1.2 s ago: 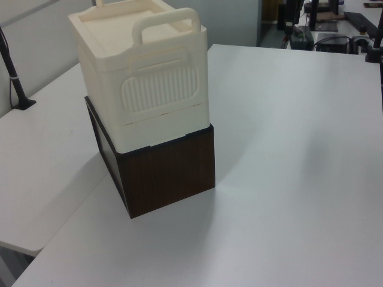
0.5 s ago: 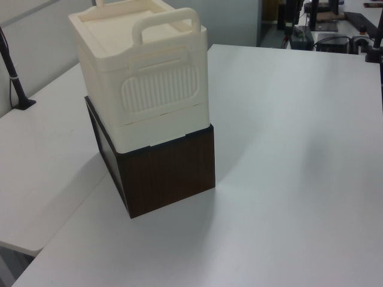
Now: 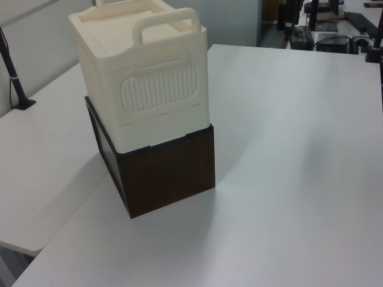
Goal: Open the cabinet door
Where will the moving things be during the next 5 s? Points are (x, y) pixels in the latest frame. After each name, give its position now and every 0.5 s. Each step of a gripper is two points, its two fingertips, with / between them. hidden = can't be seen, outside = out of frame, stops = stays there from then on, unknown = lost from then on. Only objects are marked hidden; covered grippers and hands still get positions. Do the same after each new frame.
cream plastic cabinet door: hidden hidden hidden hidden hidden hidden hidden hidden hidden (198, 56) (208, 48)
gripper: (294, 26)/(288, 36) (293, 27)/(287, 37) (290, 28)/(290, 38) (278, 32)/(283, 43) (248, 42)/(253, 48) (217, 60)/(218, 65) (206, 59)/(208, 64) (202, 66)/(203, 68) (204, 66)/(205, 67) (230, 58)/(231, 59) (251, 43)/(250, 44)

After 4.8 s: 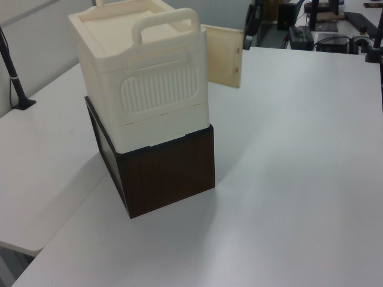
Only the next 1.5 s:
cream plastic cabinet door: (206, 51) (210, 43) (208, 37) (204, 35)
gripper: (245, 50)/(245, 50) (260, 31)/(259, 34) (291, 7)/(287, 11) (310, 4)/(308, 10)

